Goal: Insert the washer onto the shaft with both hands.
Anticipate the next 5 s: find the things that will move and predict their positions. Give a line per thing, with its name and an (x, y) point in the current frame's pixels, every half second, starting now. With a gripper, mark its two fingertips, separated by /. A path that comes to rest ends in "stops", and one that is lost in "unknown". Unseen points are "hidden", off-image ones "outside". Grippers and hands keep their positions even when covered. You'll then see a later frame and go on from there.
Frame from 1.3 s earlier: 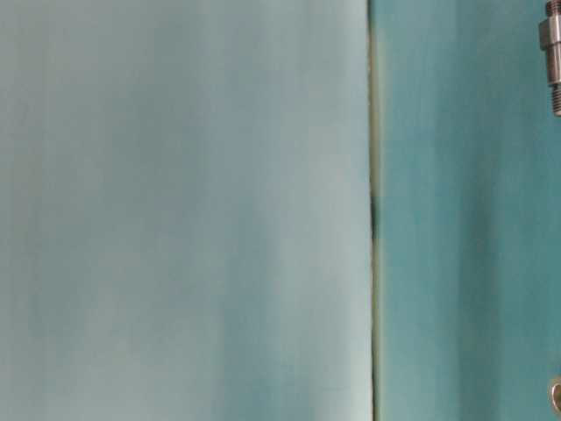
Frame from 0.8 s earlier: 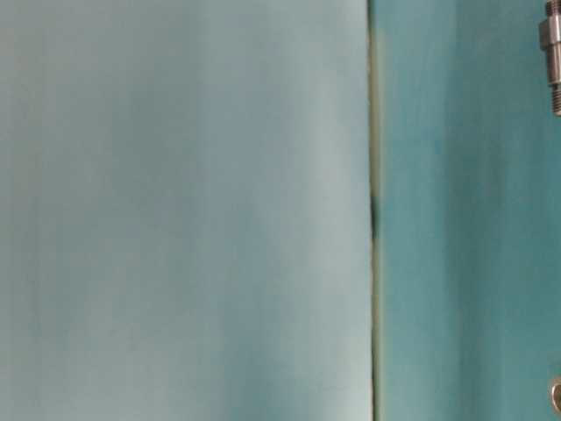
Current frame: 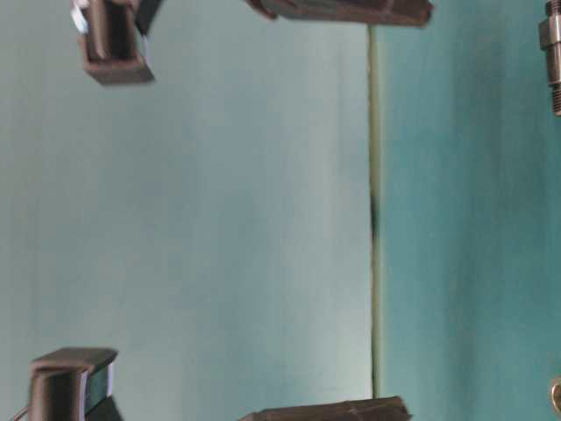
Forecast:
left gripper: (410, 418)/(401, 403) (460, 416)/(441, 398) (509, 414)/(480, 393) (559, 412)/(520, 389) (559, 419)/(541, 394) (559, 418)/(543, 394) (559, 417)/(544, 394) (559, 416)/(545, 394) (559, 413)/(544, 390) (559, 410)/(544, 385) (559, 409)/(544, 385)
right gripper: (432, 8)/(427, 18) (475, 12)/(454, 28) (517, 15)/(481, 37) (559, 19)/(508, 46) (559, 15)/(526, 46) (559, 14)/(527, 46) (559, 14)/(528, 45) (559, 13)/(529, 45) (559, 14)/(532, 45) (559, 14)/(535, 45) (559, 16)/(539, 44)

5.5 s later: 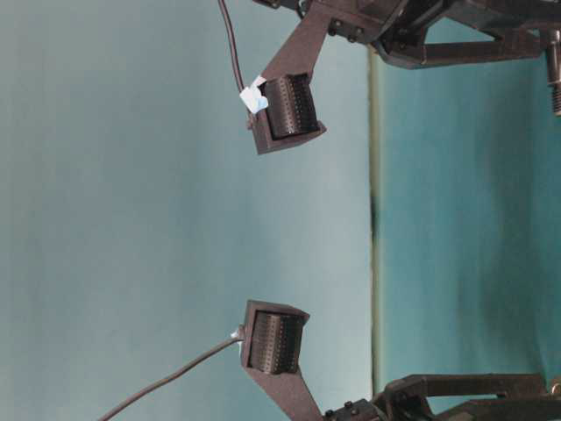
threaded metal shaft: (554, 56) (555, 56) (549, 57) (523, 66) (496, 71) (482, 69) (484, 79) (482, 104) (468, 114) (460, 119) (460, 117)
silver ring washer: (558, 396) (555, 396) (554, 395) (524, 366) (473, 324) (406, 270) (391, 229) (413, 187) (423, 182) (431, 167) (443, 150)
left gripper: (559, 406)/(545, 384) (559, 395)/(550, 389) (559, 394)/(550, 389) (535, 369)/(523, 361) (484, 325)/(473, 319) (415, 264)/(407, 265) (398, 220)/(392, 224) (420, 174)/(415, 180) (430, 169)/(424, 175) (439, 154)/(433, 160) (448, 136)/(443, 143)
right gripper: (559, 19)/(543, 45) (559, 33)/(552, 45) (559, 38)/(551, 44) (543, 44)/(532, 50) (524, 45)/(511, 51) (514, 41)/(500, 46) (518, 53)/(501, 58) (515, 85)/(496, 86) (500, 97)/(481, 97) (492, 102)/(473, 102) (493, 102)/(474, 101)

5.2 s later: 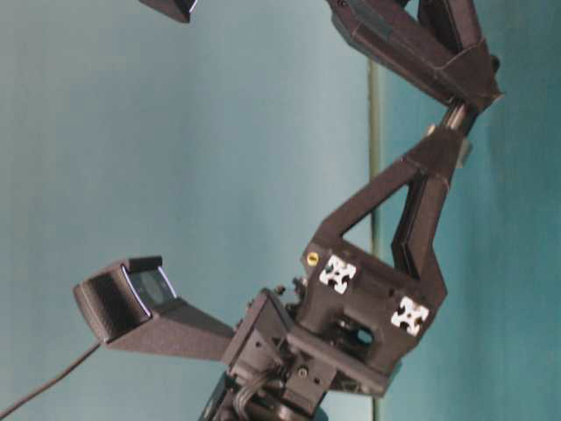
threaded metal shaft: (461, 115) (460, 115) (458, 116) (461, 116) (473, 114) stops
silver ring washer: (448, 145) (454, 132) (459, 121) (460, 119) (471, 115) stops
left gripper: (451, 130)/(447, 138) (458, 115)/(454, 124) (464, 102)/(459, 112) (462, 99)/(458, 110) (445, 96)/(445, 115) (391, 172)/(384, 179) (377, 316)/(356, 299) (376, 378)/(353, 348) (378, 382)/(355, 350) stops
right gripper: (494, 101)/(474, 100) (494, 101)/(473, 99) (494, 101)/(472, 99) (496, 100)/(474, 98) (504, 95)/(481, 94) stops

